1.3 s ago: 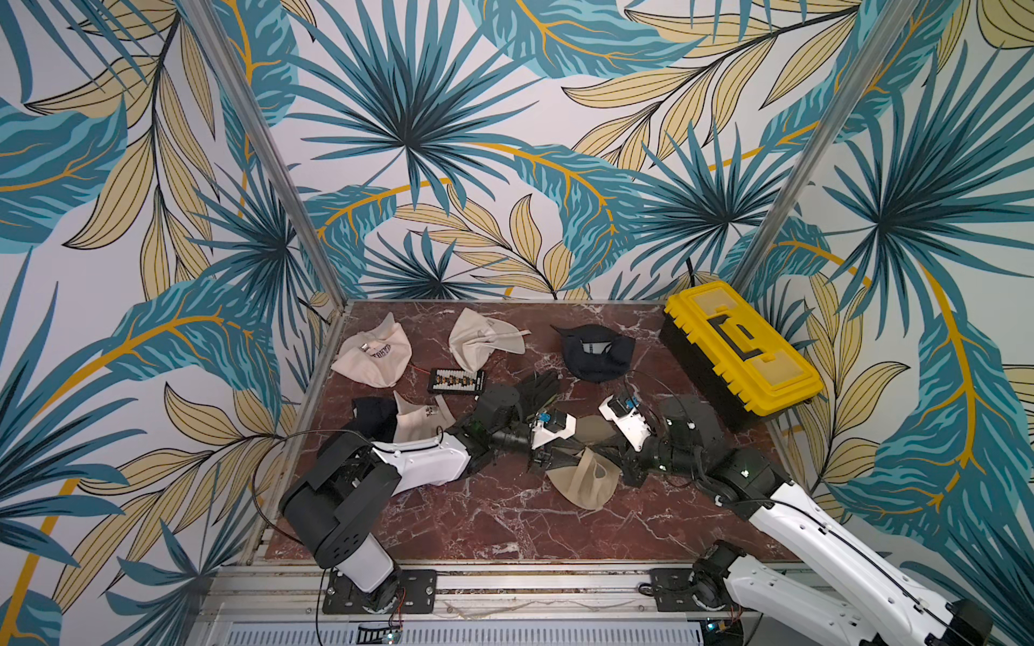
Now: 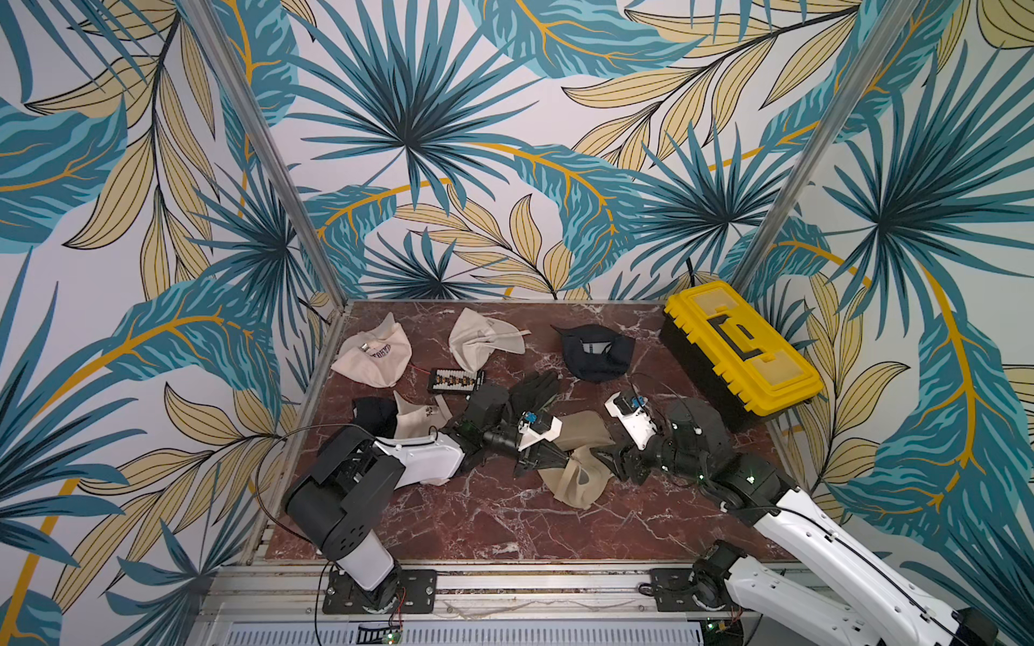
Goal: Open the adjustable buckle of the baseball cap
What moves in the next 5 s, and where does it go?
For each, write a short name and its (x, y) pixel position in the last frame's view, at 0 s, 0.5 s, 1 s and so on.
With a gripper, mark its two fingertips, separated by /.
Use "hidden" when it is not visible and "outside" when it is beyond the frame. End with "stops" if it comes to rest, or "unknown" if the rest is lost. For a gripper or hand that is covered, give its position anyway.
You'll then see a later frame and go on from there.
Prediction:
tan baseball cap: (578, 459) (575, 468) (571, 478) (567, 488) (565, 488) (565, 473) (588, 426) (637, 418) (645, 426) stops
robot's left gripper: (572, 464)/(572, 465) (565, 472)/(565, 473) (560, 482)/(559, 484) (559, 483)/(558, 485) (559, 485)/(558, 487) (560, 479)/(559, 481) (568, 431)/(567, 458) (541, 376)/(563, 409) (450, 338)/(493, 353) (366, 365)/(411, 361) (366, 380)/(408, 374)
robot's right gripper: (591, 451)/(608, 431) (576, 471)/(582, 446) (579, 486)/(578, 456) (570, 483)/(568, 469) (565, 467)/(565, 466) (578, 441)/(579, 441) (624, 393)/(625, 393) (668, 381)/(693, 385) (659, 364)/(696, 368) (657, 374)/(693, 377) (652, 381)/(686, 382)

